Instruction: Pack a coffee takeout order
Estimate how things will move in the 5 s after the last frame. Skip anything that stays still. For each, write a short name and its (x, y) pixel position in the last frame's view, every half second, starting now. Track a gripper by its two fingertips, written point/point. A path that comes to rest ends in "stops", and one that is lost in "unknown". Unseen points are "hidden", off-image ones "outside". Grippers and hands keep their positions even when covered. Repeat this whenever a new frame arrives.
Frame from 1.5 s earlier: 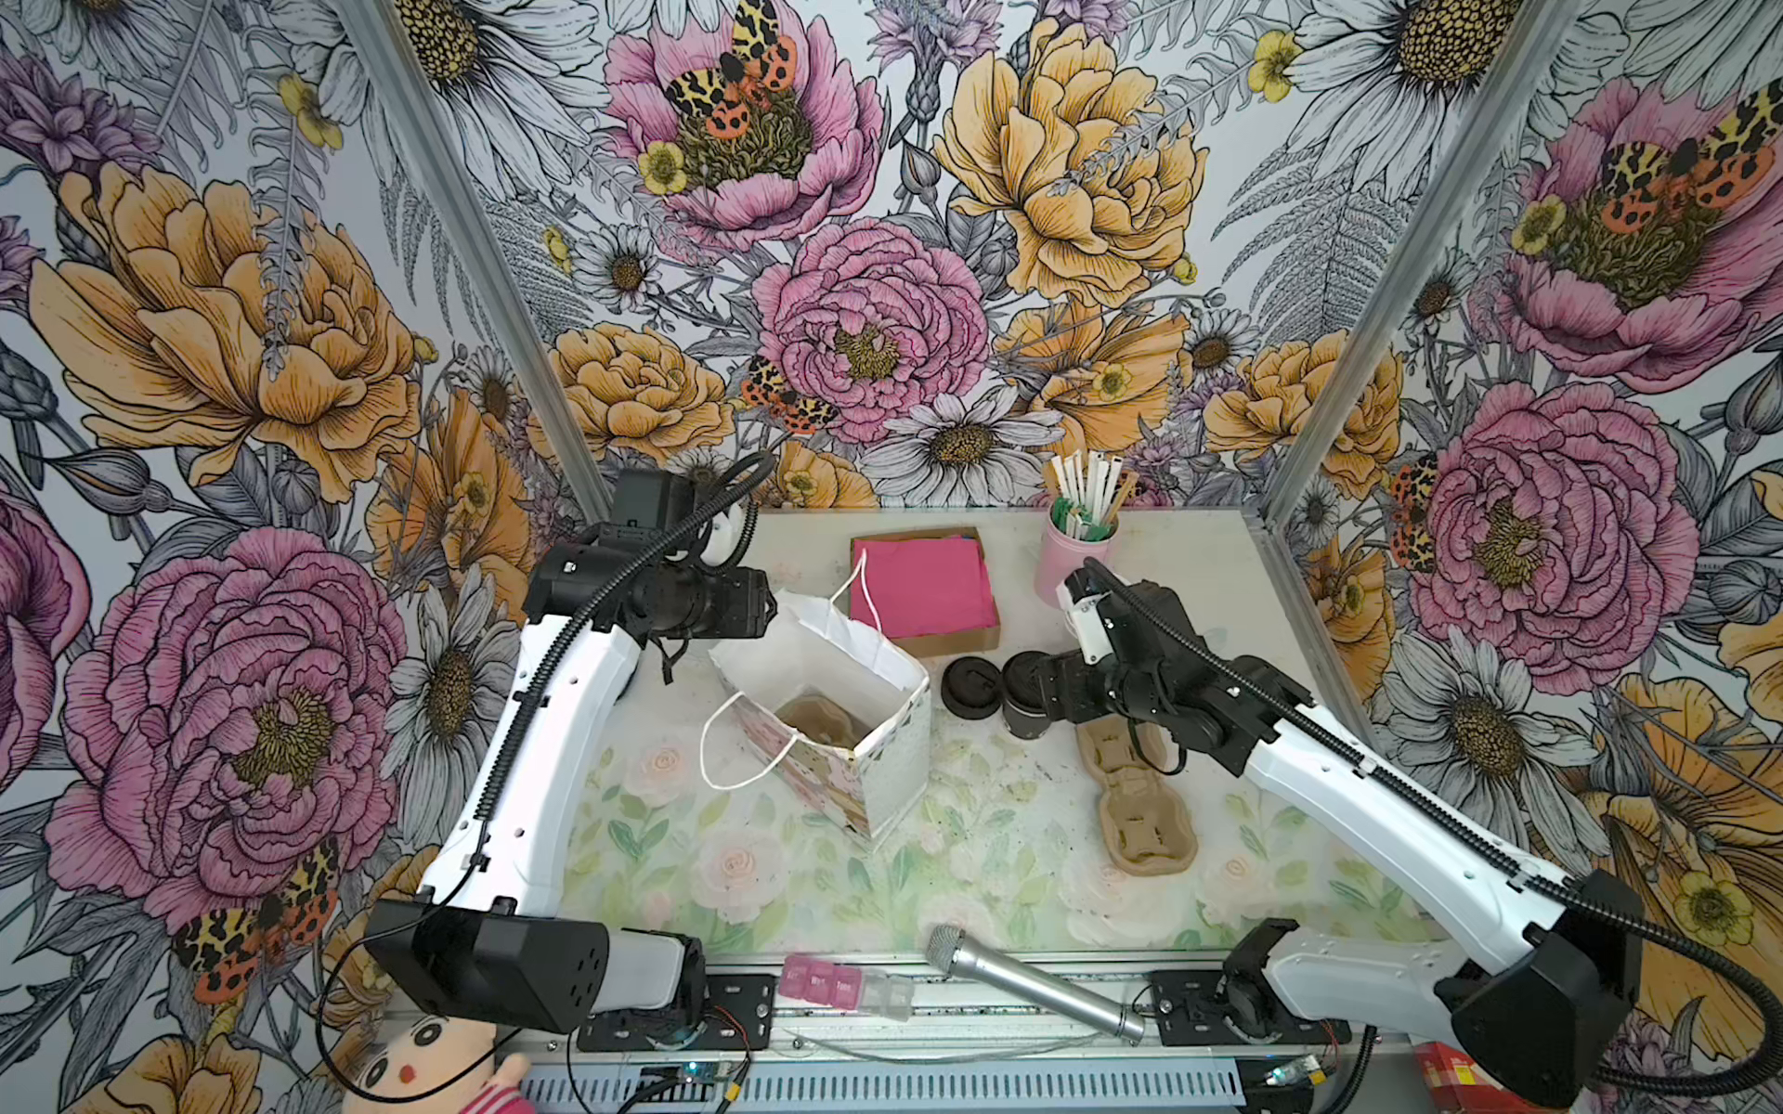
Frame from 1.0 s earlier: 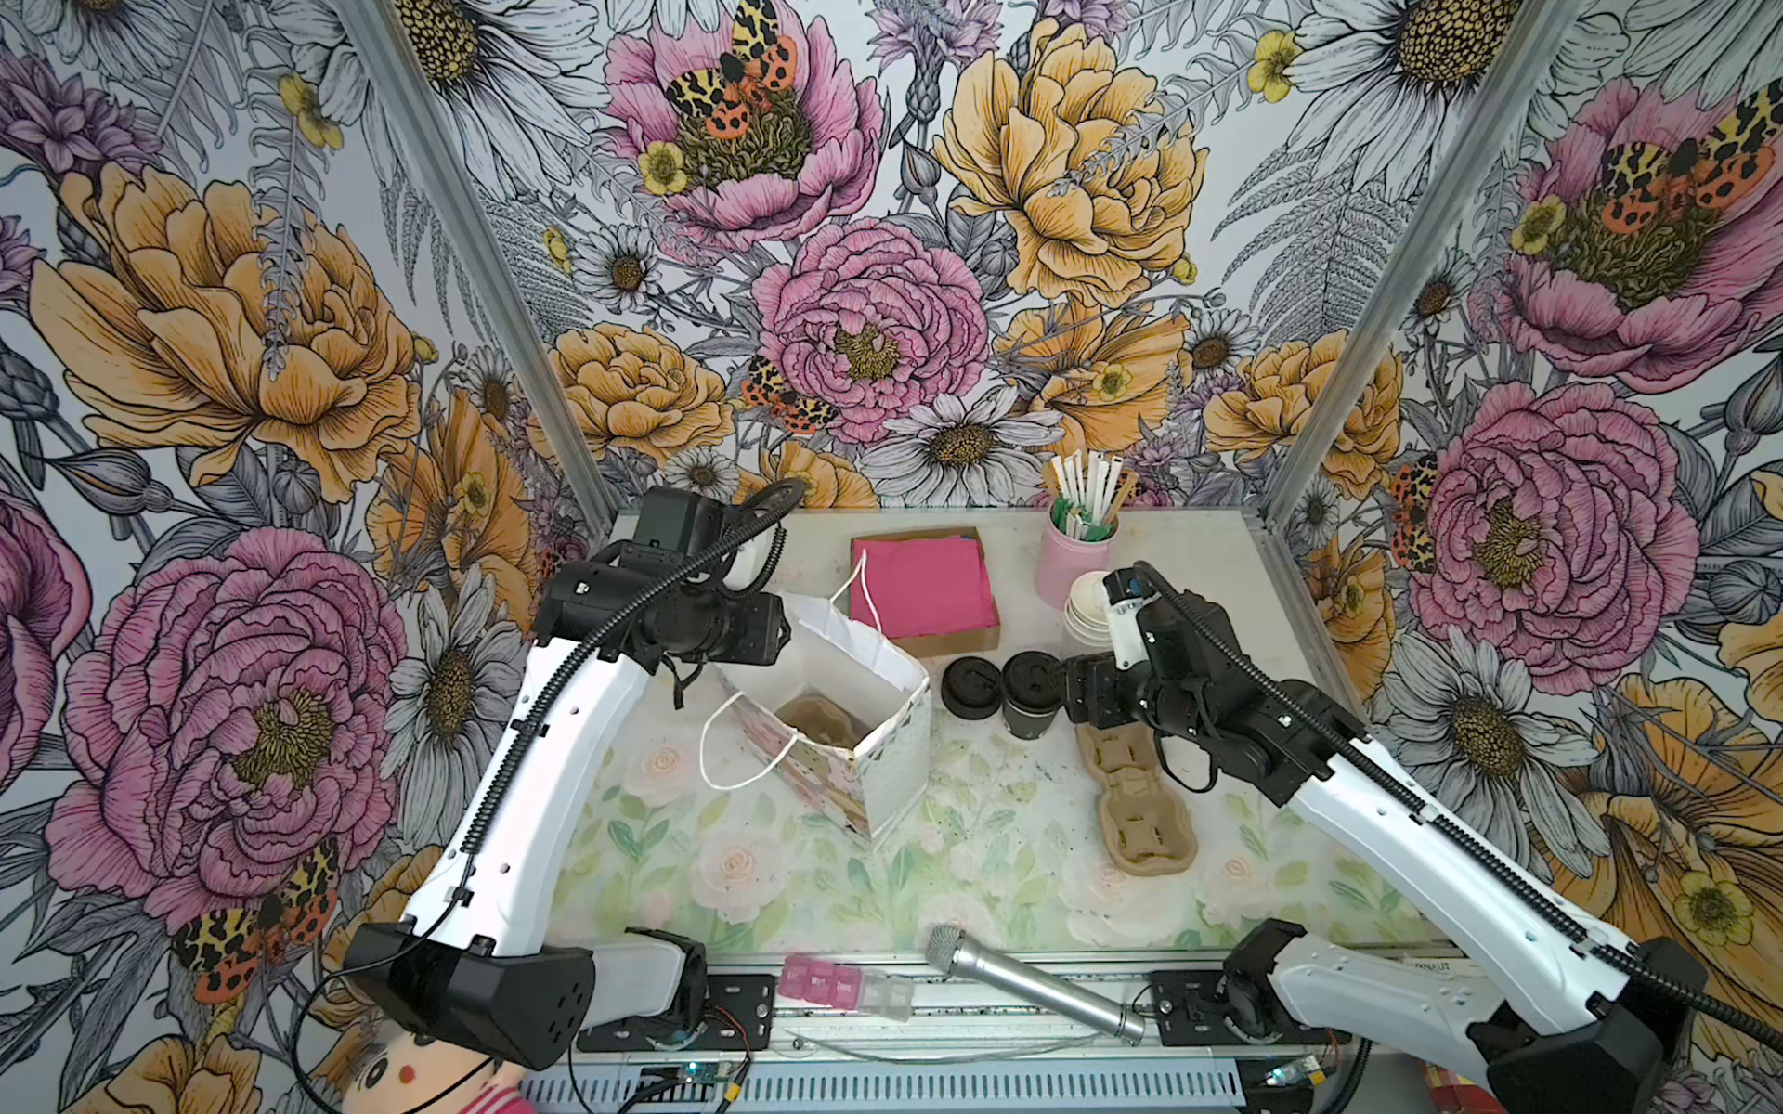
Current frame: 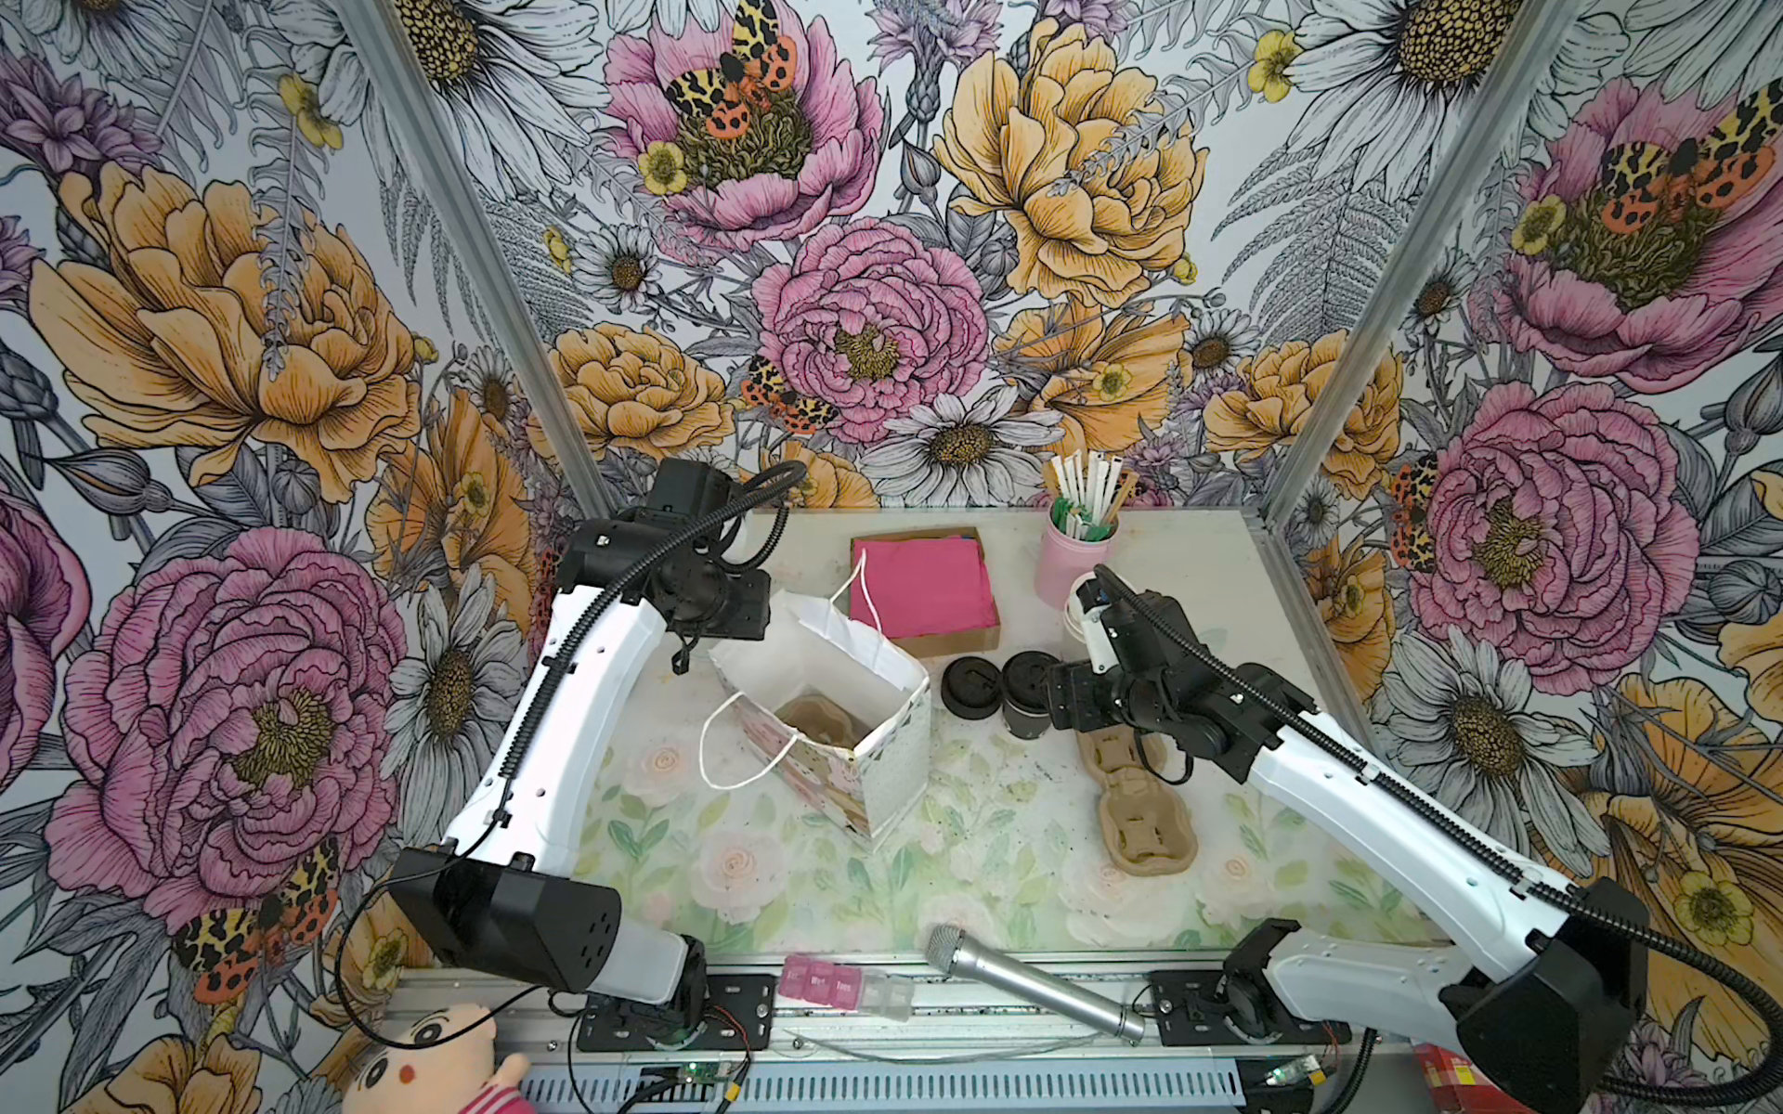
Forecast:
dark coffee cup with black lid: (1031, 693) (1031, 693) (1031, 693) (1031, 693) (1031, 693) (1031, 693) (1031, 693) (1031, 693) (1031, 693) (1029, 668) (1031, 628)
left gripper: (775, 599)/(769, 621) (775, 609)/(767, 633) (775, 619)/(765, 645) (775, 629)/(763, 657) (781, 635)/(767, 663) (783, 638)/(769, 666) (783, 638)/(769, 666) (785, 640)/(771, 668) stops
right gripper: (1045, 677)/(1050, 716) (1032, 673)/(1041, 713) (1019, 669)/(1032, 710) (1006, 666)/(1022, 707) (1002, 672)/(1028, 709) (1000, 674)/(1031, 710) (998, 676)/(1031, 712) (1000, 677)/(1031, 713) (1000, 677)/(1031, 713) (1002, 648)/(1031, 686) (1008, 604)/(1034, 647)

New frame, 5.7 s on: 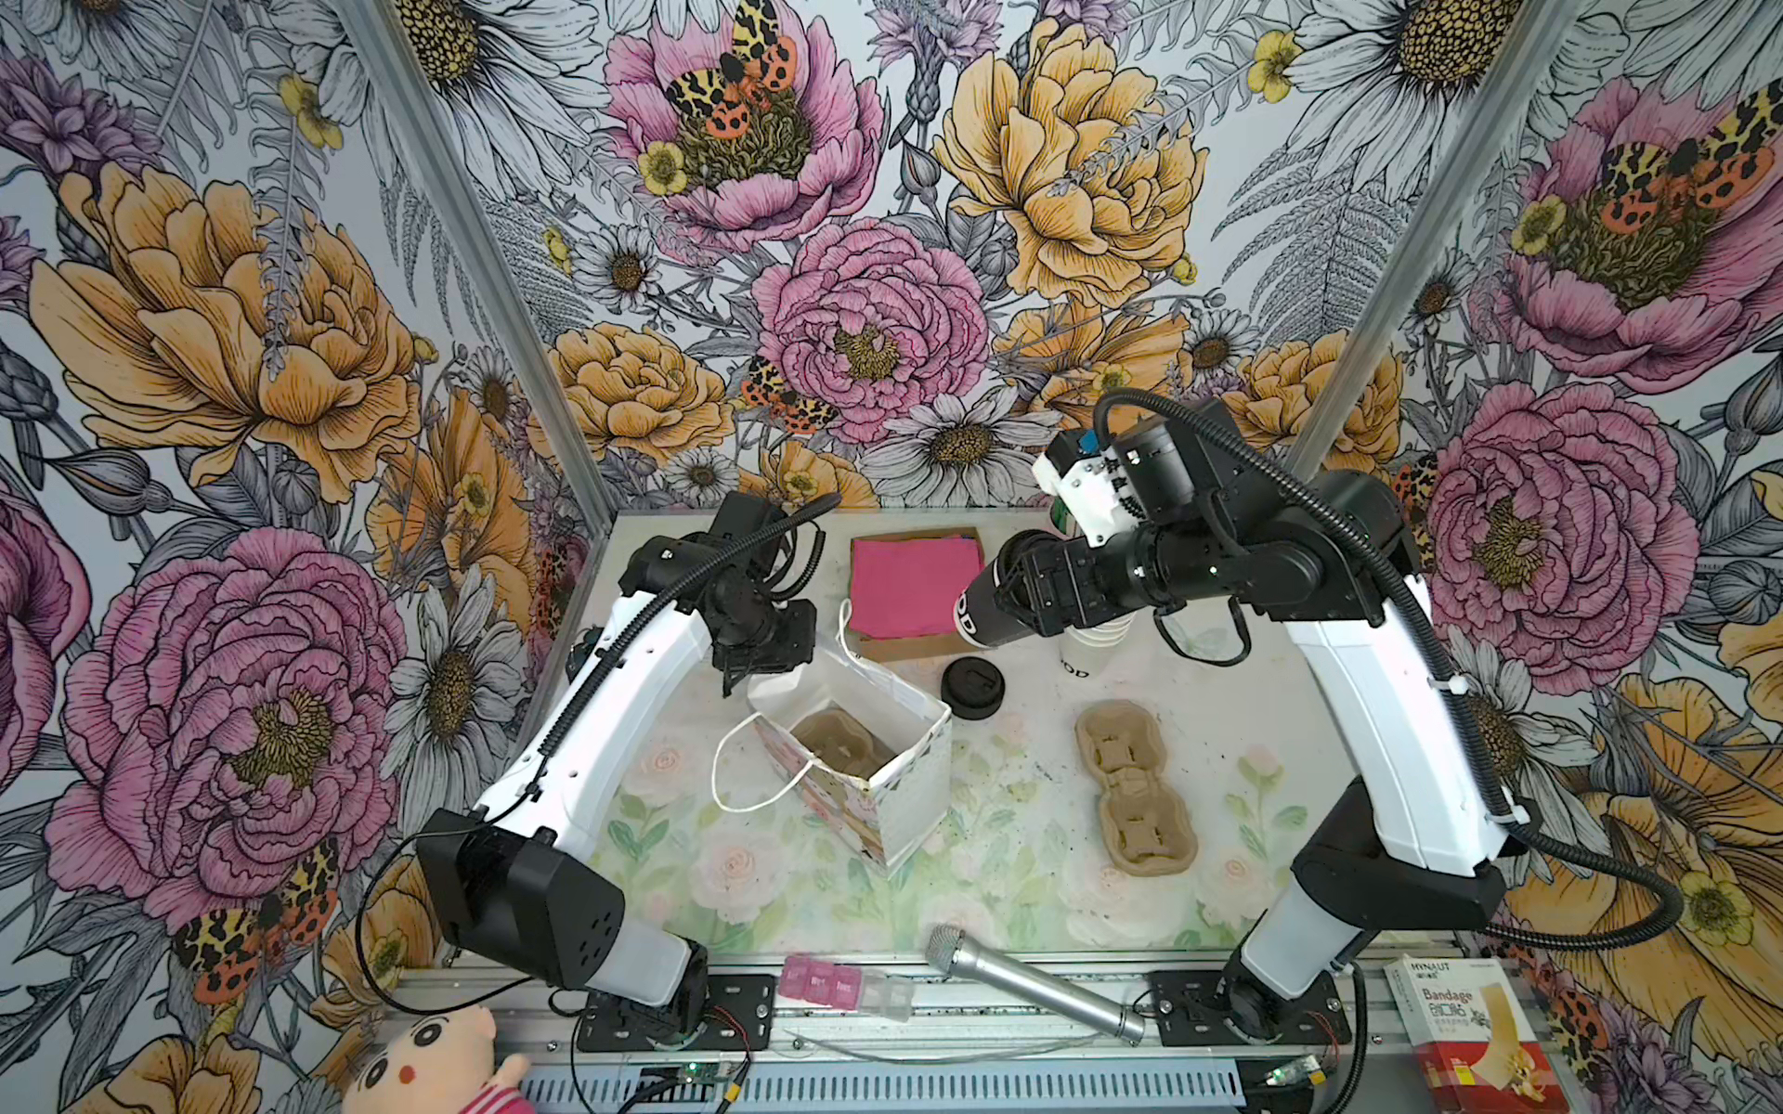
dark coffee cup with black lid: (1006, 593) (953, 638) (900, 683) (861, 719) (861, 735) (862, 754) (864, 765) stops
right gripper: (989, 568)/(1014, 618) (934, 614)/(964, 664) (879, 660)/(914, 710) (837, 697)/(876, 747) (832, 716)/(871, 762) (830, 739)/(869, 781) (831, 752)/(870, 790) (833, 763)/(872, 797) (833, 766)/(872, 799) (838, 763)/(877, 796) (846, 763)/(886, 794)

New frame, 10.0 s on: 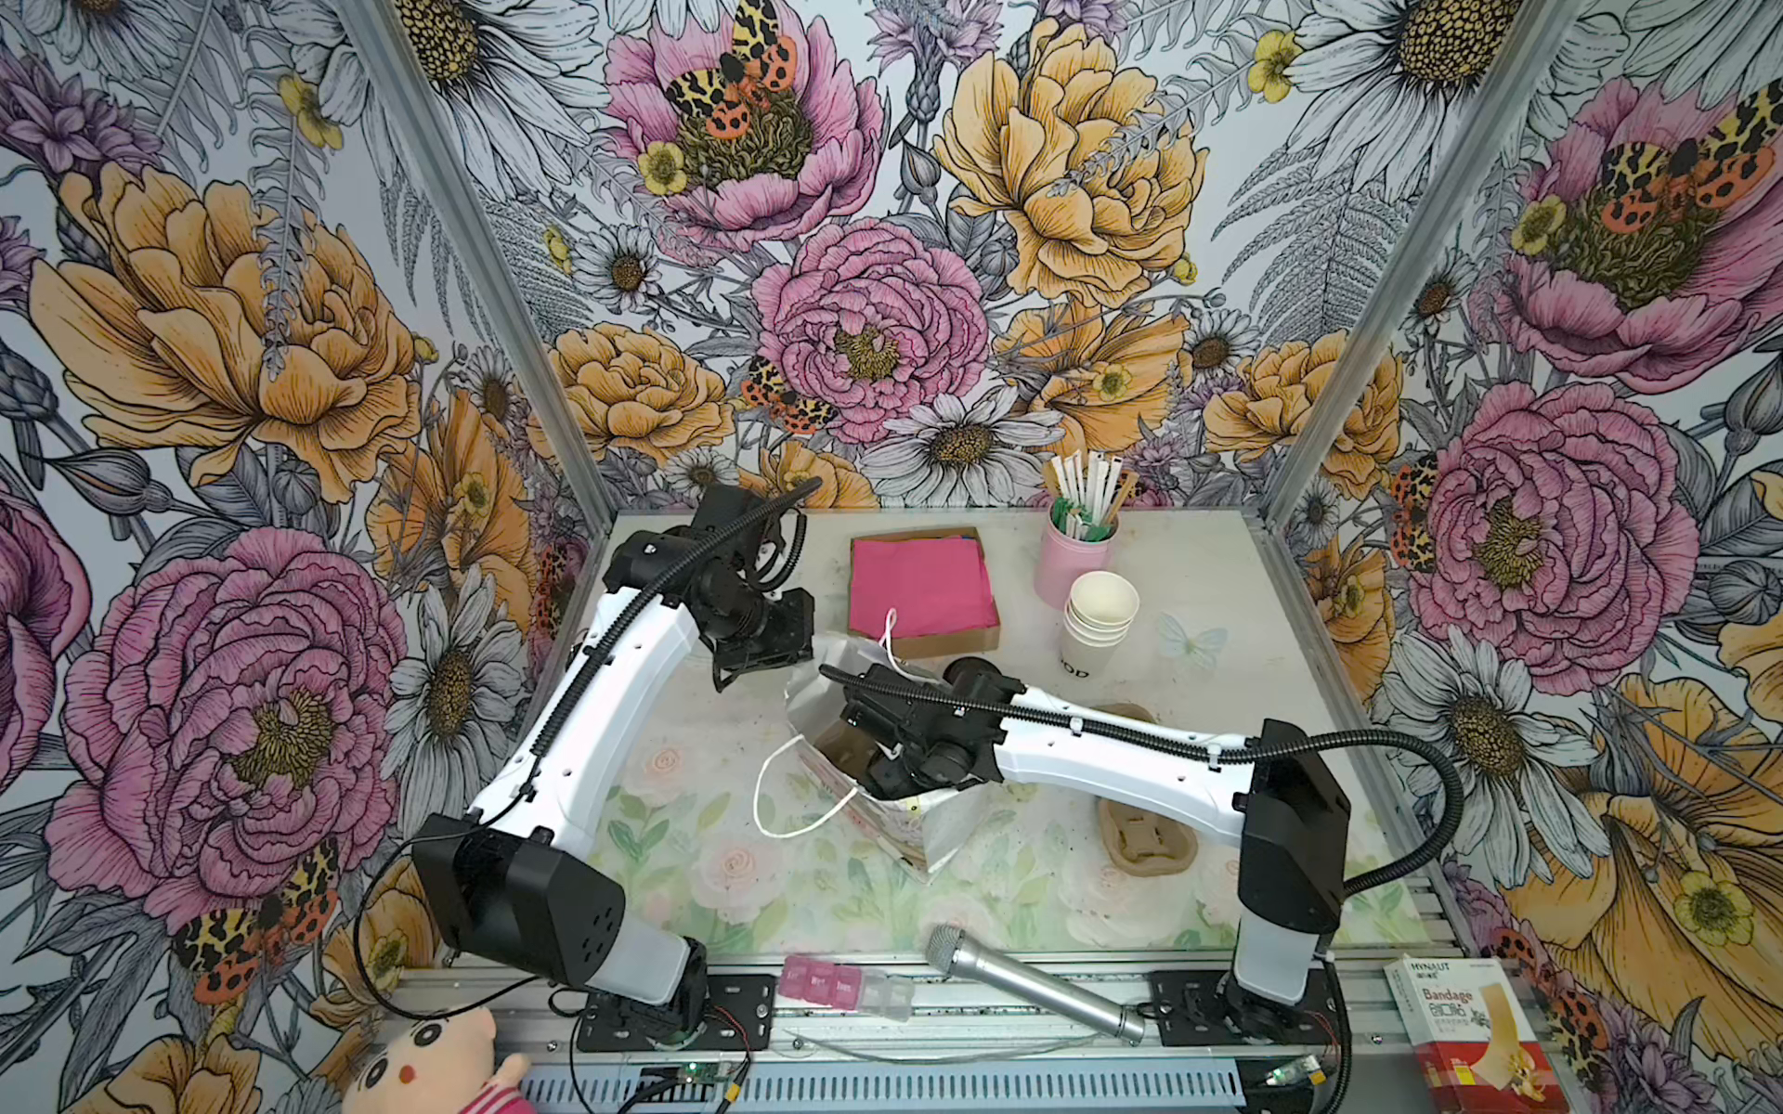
right gripper: (864, 766)/(905, 797) (864, 766)/(905, 797) (861, 766)/(904, 798) (850, 769)/(899, 806) (841, 769)/(897, 810) (838, 768)/(897, 810) (836, 762)/(897, 807) (837, 757)/(897, 803) (839, 752)/(897, 799) (849, 734)/(898, 779) (860, 716)/(899, 759)

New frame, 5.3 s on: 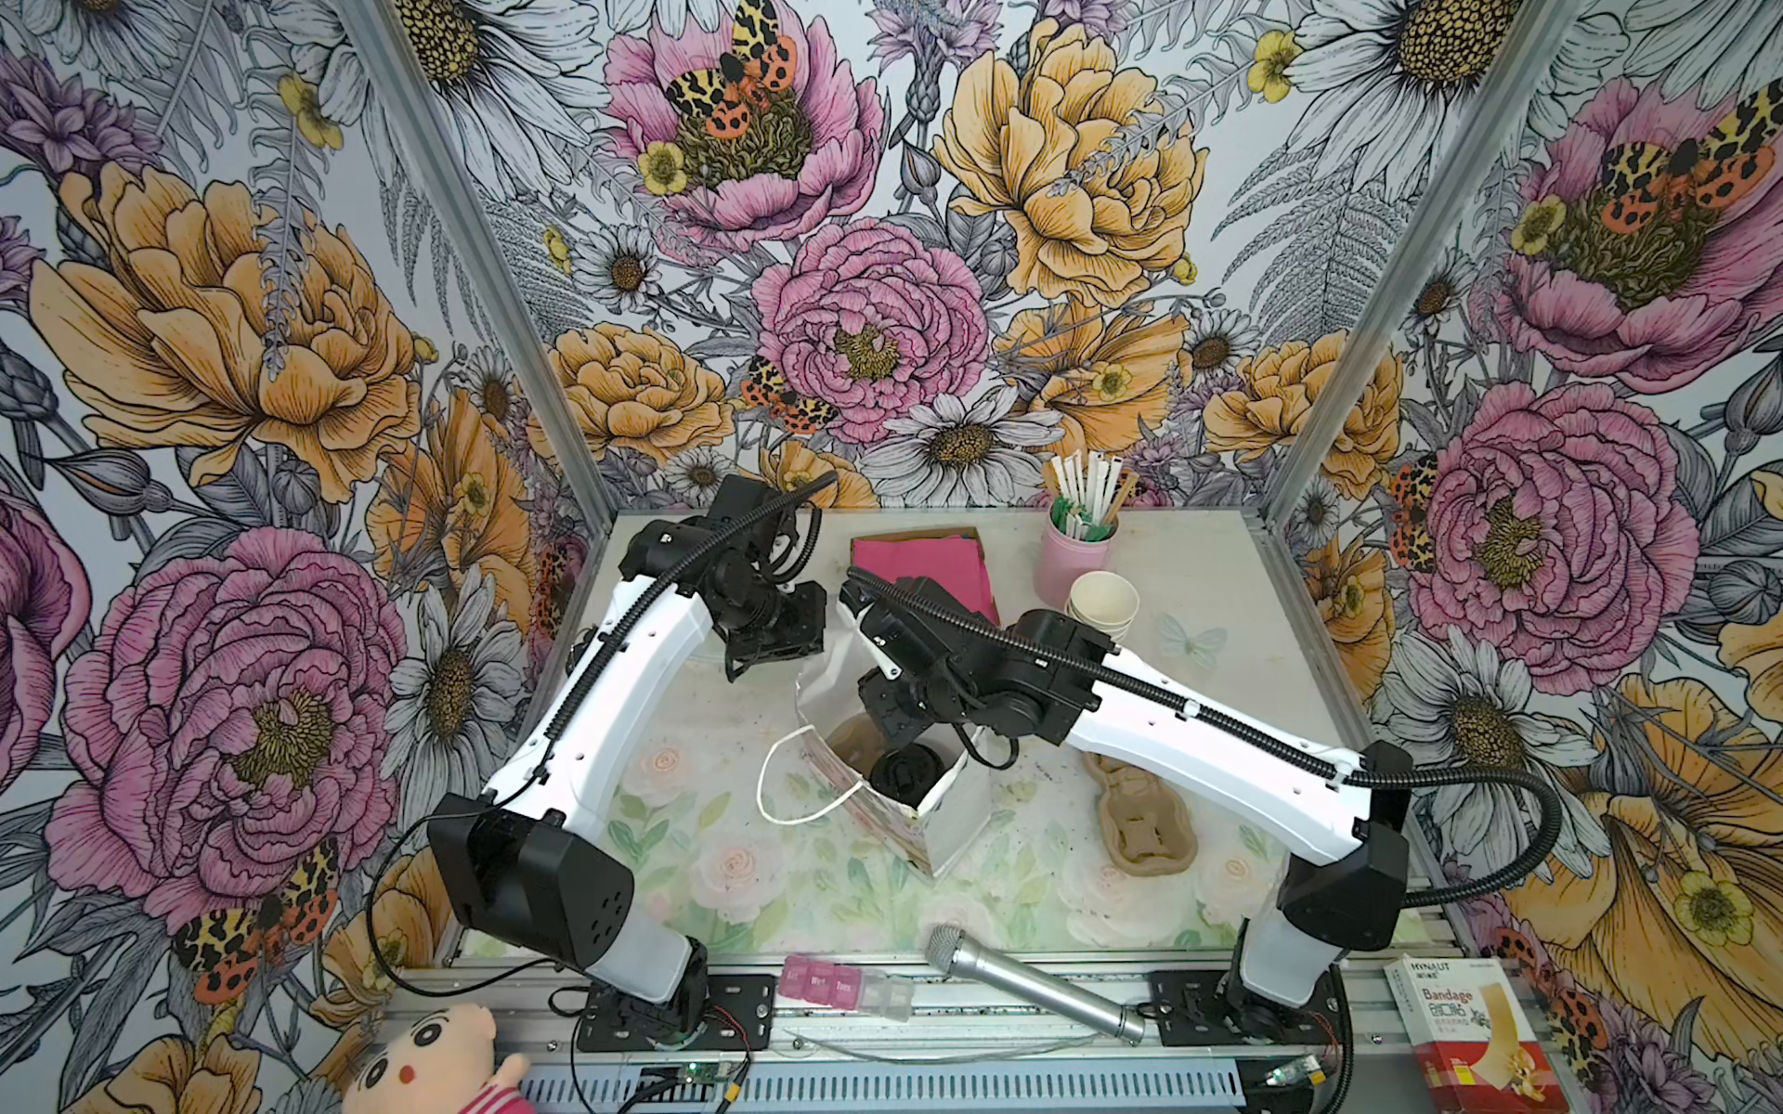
green straw: (1073, 535) hidden (1073, 535) (1073, 535) (1073, 535) (1073, 535) (1073, 535) (1073, 535) (1073, 535) (1077, 531) (1112, 496)
right gripper: (866, 705)/(900, 746) (983, 572)/(1008, 626) (1107, 476)/(1121, 526) (1143, 479)/(1152, 517) (1143, 493)/(1151, 525) (1131, 496)/(1139, 526) (1117, 497)/(1124, 526) (1103, 498)/(1109, 526) (1099, 513)/(1104, 530) (1104, 515)/(1109, 524) (1153, 488)/(1156, 499)

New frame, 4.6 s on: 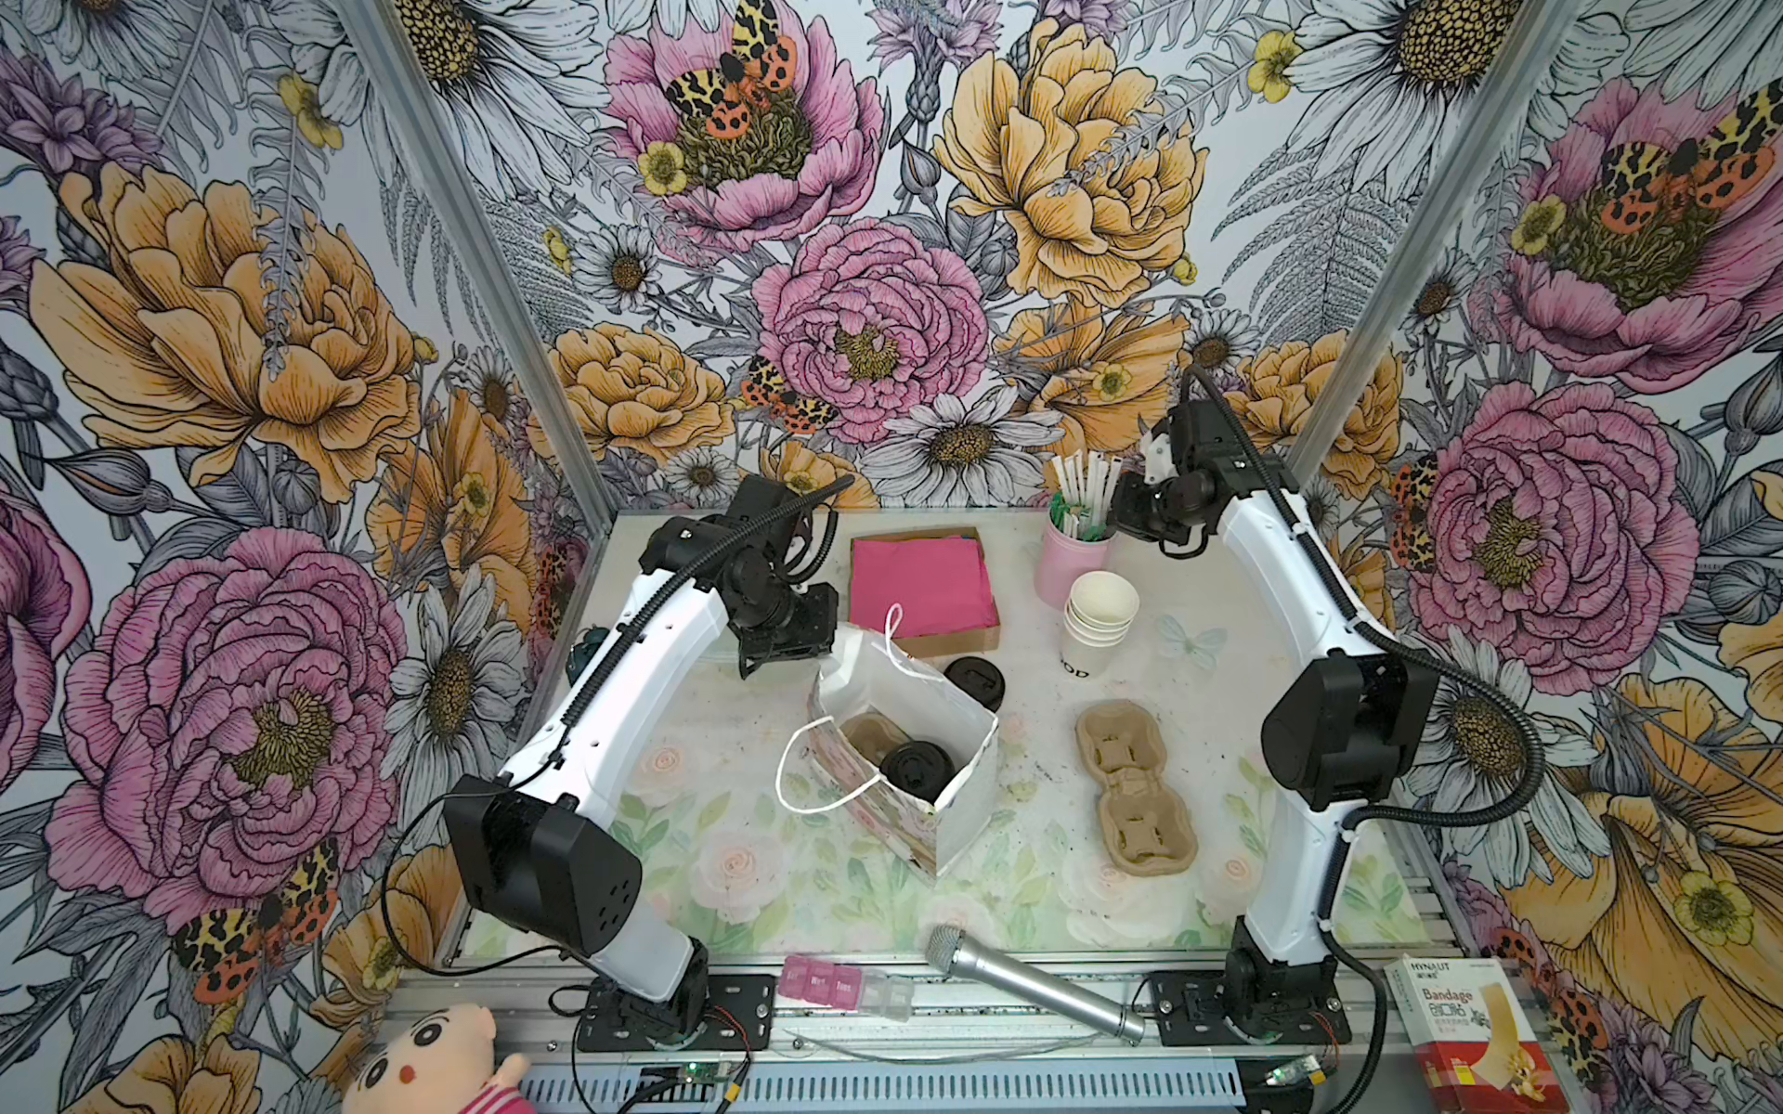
white patterned paper bag: (905, 746) (905, 746) (905, 746) (900, 746) (900, 746) (900, 746) (881, 728) (839, 707) (801, 702) (786, 702) (786, 702)
dark coffee cup with black lid: (917, 783) (917, 783) (917, 783) (908, 783) (908, 783) (908, 783) (903, 758) (875, 731) (838, 722) (822, 721) (822, 721)
green straw: (1078, 529) (1120, 487) (1106, 457) (936, 604) (914, 678) (885, 732) hidden hidden hidden hidden hidden
left gripper: (839, 638)/(827, 654) (839, 638)/(827, 654) (839, 635)/(827, 652) (841, 632)/(830, 649) (841, 632)/(830, 649) (841, 632)/(830, 649) (808, 632)/(797, 651) (752, 641)/(741, 660) (710, 659)/(699, 679) (694, 675)/(683, 694) (694, 679)/(683, 698)
right gripper: (1106, 512)/(1112, 521) (1164, 482)/(1167, 493) (1162, 460)/(1164, 471) (1014, 590)/(1014, 602) (962, 654)/(966, 665) (905, 696)/(919, 716) (855, 667)/(880, 692) (902, 557)/(923, 584) (949, 526)/(970, 549) (947, 572)/(975, 586) (951, 595)/(982, 607)

